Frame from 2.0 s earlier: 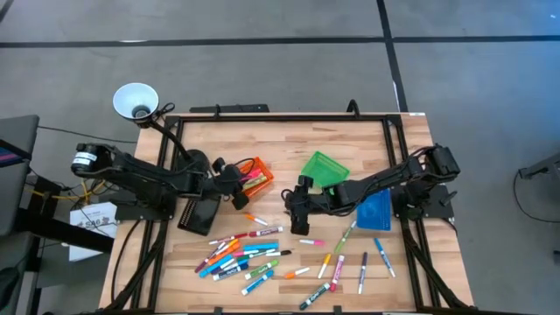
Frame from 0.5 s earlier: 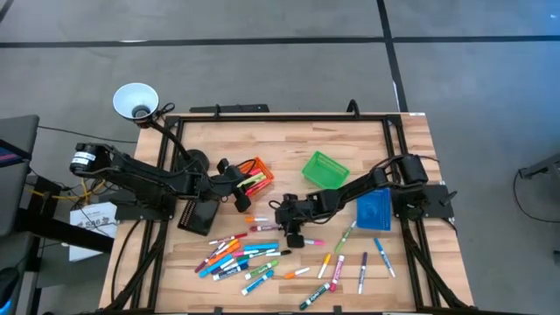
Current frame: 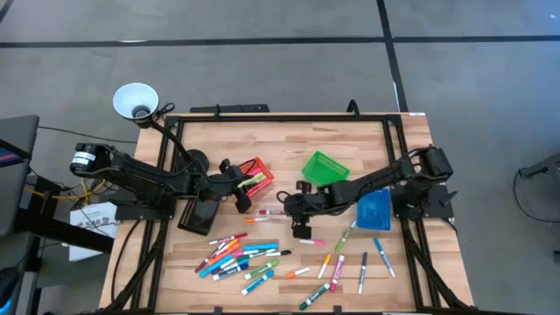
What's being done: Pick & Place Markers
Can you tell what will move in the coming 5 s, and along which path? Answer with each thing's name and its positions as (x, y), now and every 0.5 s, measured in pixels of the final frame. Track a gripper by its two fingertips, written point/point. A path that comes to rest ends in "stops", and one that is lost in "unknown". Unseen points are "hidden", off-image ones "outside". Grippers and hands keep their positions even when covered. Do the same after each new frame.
maroon Expo marker: (277, 213) (281, 208) (276, 205) (268, 207) (265, 206) (252, 203) (222, 195) hidden hidden hidden (209, 215)
robot's left gripper: (255, 179)/(258, 184) (266, 191)/(267, 198) (270, 203)/(270, 213) (270, 202)/(270, 212) (270, 205)/(270, 208) (260, 198)/(261, 201) (229, 198)/(230, 200) (214, 213)/(215, 215) (202, 209)/(205, 210) (201, 207)/(205, 210) (213, 207)/(218, 211)
robot's right gripper: (288, 215)/(288, 211) (292, 210)/(292, 207) (285, 207)/(286, 203) (278, 211)/(278, 208) (278, 209)/(278, 202) (292, 211)/(294, 197) (294, 214)/(296, 201) (294, 214)/(296, 200) (293, 204)/(295, 191) (289, 199)/(291, 186) (285, 223)/(283, 209)

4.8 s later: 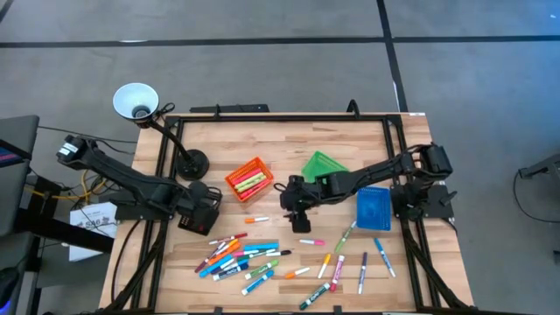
blue highlighter: (261, 247) (261, 247) (261, 247) (261, 247) (261, 247) (262, 242) (259, 225) (251, 197) (247, 178) stops
robot's left gripper: (206, 208)/(211, 212) (238, 208)/(239, 213) (244, 209)/(246, 214) (253, 227)/(254, 233) (260, 241)/(259, 251) (261, 238)/(262, 248) (265, 231)/(265, 234) (250, 183)/(252, 186) (247, 174)/(250, 179) stops
robot's right gripper: (284, 217)/(283, 204) (286, 231)/(283, 217) (279, 248)/(277, 238) (276, 246)/(274, 236) (277, 244)/(275, 235) (278, 244)/(276, 235) (278, 244)/(276, 235) (277, 244)/(276, 235) (277, 244)/(276, 235) (297, 238)/(297, 229) (348, 237)/(345, 228)

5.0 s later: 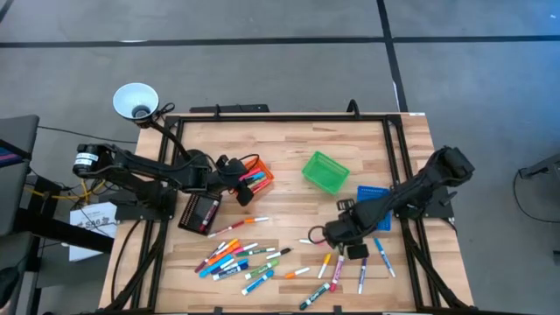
robot's right gripper: (348, 237)/(345, 228) (345, 243)/(342, 234) (345, 241)/(343, 235) (335, 237)/(334, 235) (347, 212)/(347, 210) (369, 203)/(370, 203) (369, 212)/(370, 211) (372, 207)/(374, 206) (361, 210)/(365, 206) (358, 215)/(363, 210) (371, 248)/(376, 243)

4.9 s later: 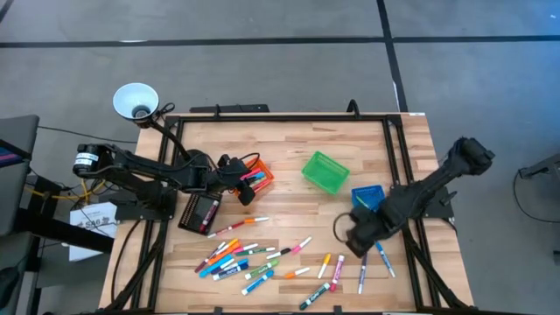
thin blue marker: (384, 257) (384, 257) (384, 257) (383, 259) hidden hidden (368, 211) stops
robot's right gripper: (366, 242)/(371, 237) (380, 256)/(385, 250) (380, 254)/(385, 249) (378, 256)/(379, 255) (369, 225)/(370, 224) (371, 199)/(373, 198) (366, 206)/(371, 201) (362, 236)/(370, 232) (365, 266)/(373, 264) (358, 274)/(366, 273) (355, 270)/(357, 270)

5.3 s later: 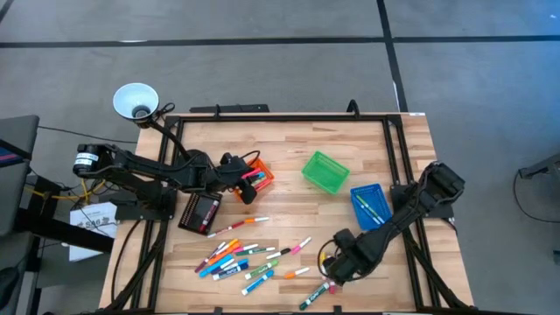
pink Expo marker: (332, 275) (333, 275) (334, 275) (334, 275) (334, 275) (333, 275) (331, 276) (329, 277) (334, 275) (340, 273) (336, 251)
robot's right gripper: (348, 263)/(350, 262) (363, 220)/(365, 219) (373, 206)/(375, 205) (367, 211)/(371, 209) (336, 240)/(340, 238) (334, 261)/(337, 259) (331, 263)/(335, 261) (332, 266)/(337, 262) (329, 268)/(336, 264) (335, 260)/(339, 257) (324, 244)/(326, 242)

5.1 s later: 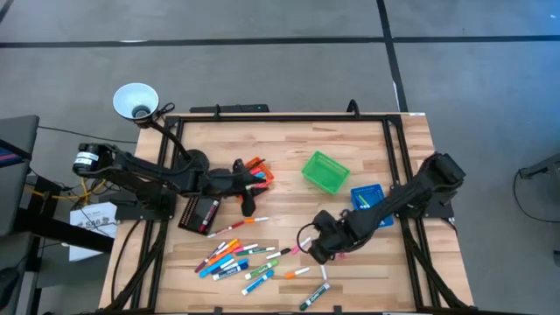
pink Expo marker: (334, 246) (327, 216) (301, 200) (276, 199) (273, 195) (273, 194) (239, 194) (213, 200) (205, 209) (200, 213) (199, 214)
robot's left gripper: (267, 182)/(269, 188) (272, 187)/(273, 194) (275, 189)/(275, 197) (276, 195)/(276, 203) (276, 194)/(276, 199) (276, 195)/(276, 199) (257, 202)/(258, 205) (210, 215)/(213, 217) (200, 212)/(204, 215) (210, 210)/(214, 214) (235, 199)/(237, 203)
robot's right gripper: (322, 236)/(324, 233) (327, 185)/(330, 182) (295, 197)/(296, 193) (271, 197)/(271, 193) (268, 192)/(268, 188) (269, 194)/(268, 183) (288, 219)/(286, 204) (290, 222)/(290, 208) (290, 222)/(289, 208) (296, 236)/(292, 222) (305, 254)/(300, 240)

